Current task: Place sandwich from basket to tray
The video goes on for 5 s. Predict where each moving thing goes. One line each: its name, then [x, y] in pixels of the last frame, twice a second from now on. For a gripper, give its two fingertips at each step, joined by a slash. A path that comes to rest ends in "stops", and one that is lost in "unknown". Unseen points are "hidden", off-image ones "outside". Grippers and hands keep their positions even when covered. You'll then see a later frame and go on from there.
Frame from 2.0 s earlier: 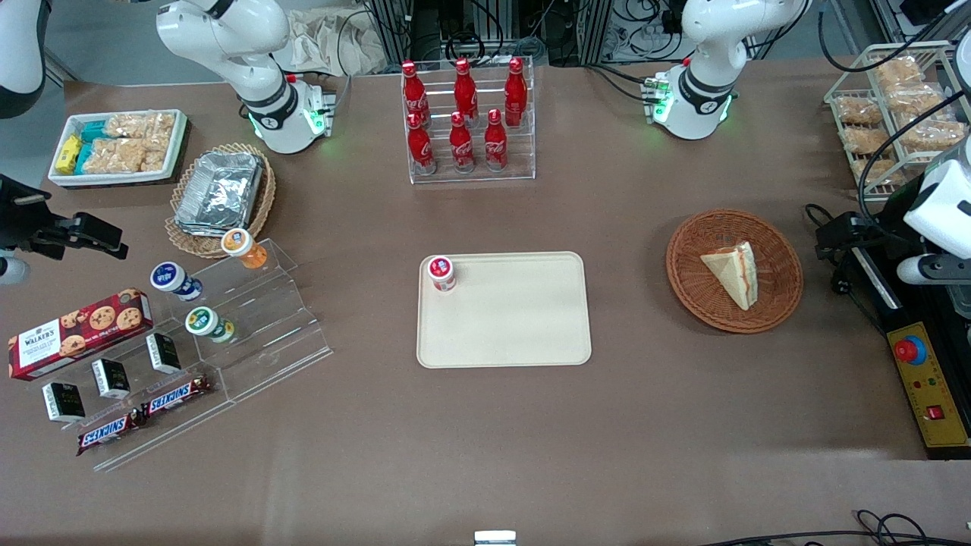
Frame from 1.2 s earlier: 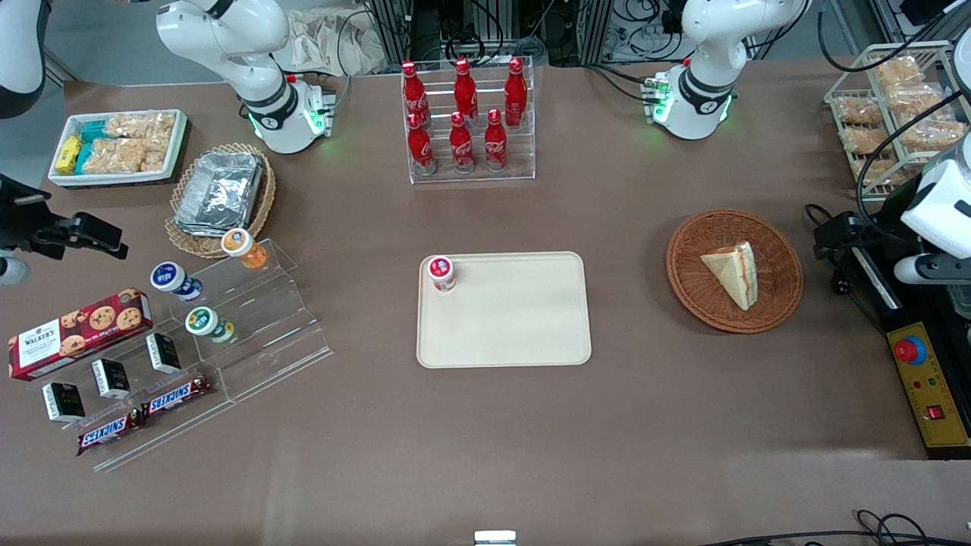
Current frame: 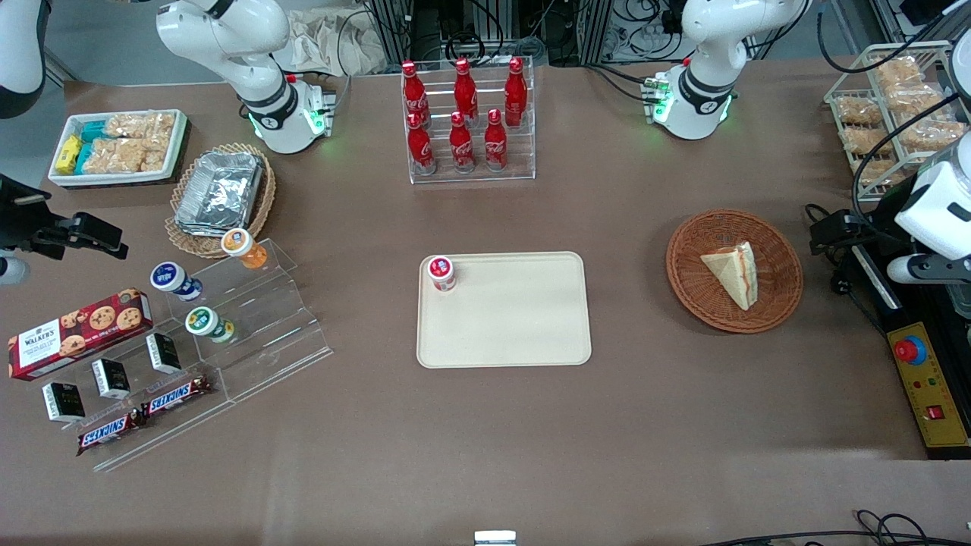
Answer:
triangular sandwich: [734, 273] [734, 273] [734, 273] [734, 273] [734, 273] [734, 273] [734, 274] [737, 272] [760, 260] [772, 255] [690, 268]
gripper: [814, 250]/[875, 250] [809, 239]/[869, 237] [791, 217]/[845, 209] [780, 227]/[822, 216] [754, 255]/[787, 235] [726, 268]/[754, 244] [713, 276]/[739, 253] [724, 271]/[732, 263] [747, 255]/[756, 248] [769, 243]/[779, 236] [683, 253]/[696, 250]

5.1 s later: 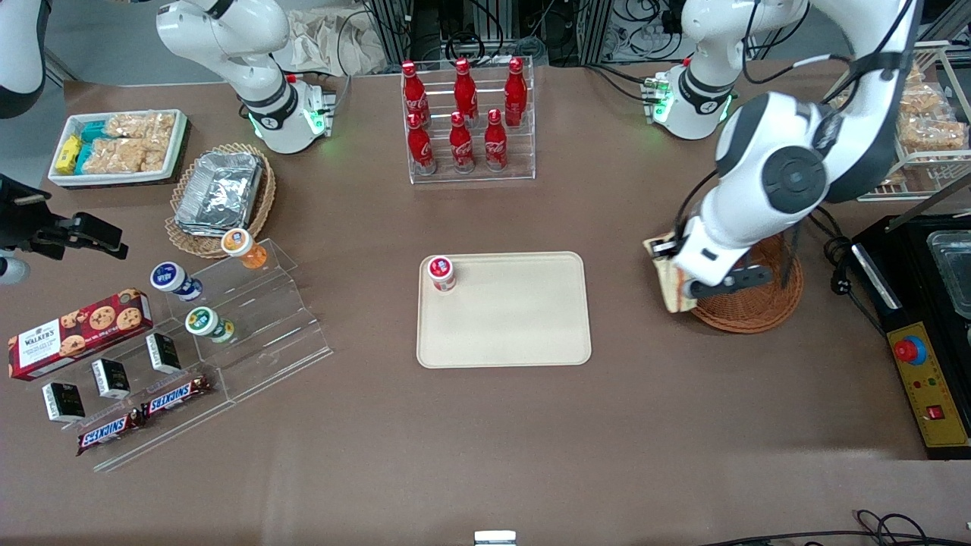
triangular sandwich: [672, 271] [612, 304] hidden hidden hidden hidden [566, 312] stops
gripper: [665, 257]/[678, 254] [595, 285]/[607, 285] [576, 303]/[589, 301] [560, 300]/[573, 299] [556, 300]/[577, 300] [549, 307]/[590, 305] [594, 302]/[642, 300] [631, 307]/[680, 304] [698, 299]/[753, 297] [771, 274]/[830, 275] [813, 244]/[876, 245]

